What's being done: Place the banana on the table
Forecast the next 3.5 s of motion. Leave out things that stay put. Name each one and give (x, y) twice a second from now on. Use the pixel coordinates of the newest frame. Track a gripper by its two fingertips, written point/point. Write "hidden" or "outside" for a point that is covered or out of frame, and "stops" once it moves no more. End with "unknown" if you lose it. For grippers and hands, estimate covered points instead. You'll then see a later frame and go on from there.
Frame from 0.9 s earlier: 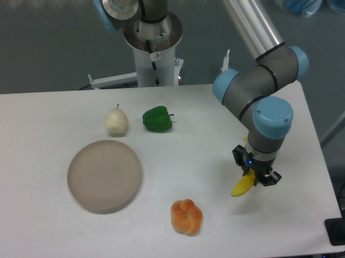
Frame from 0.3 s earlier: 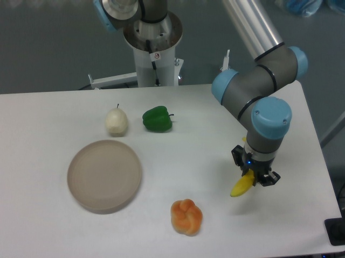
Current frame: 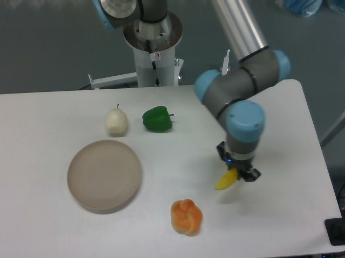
yellow banana: (238, 162) (209, 164) (196, 166) (191, 166) (186, 167) stops
gripper: (239, 172)/(239, 172) (203, 172)/(202, 171) (189, 174)/(186, 171) (193, 179)/(170, 164) (208, 180)/(184, 164) (247, 183)/(224, 163) (272, 178)/(250, 157) (274, 180)/(251, 159)

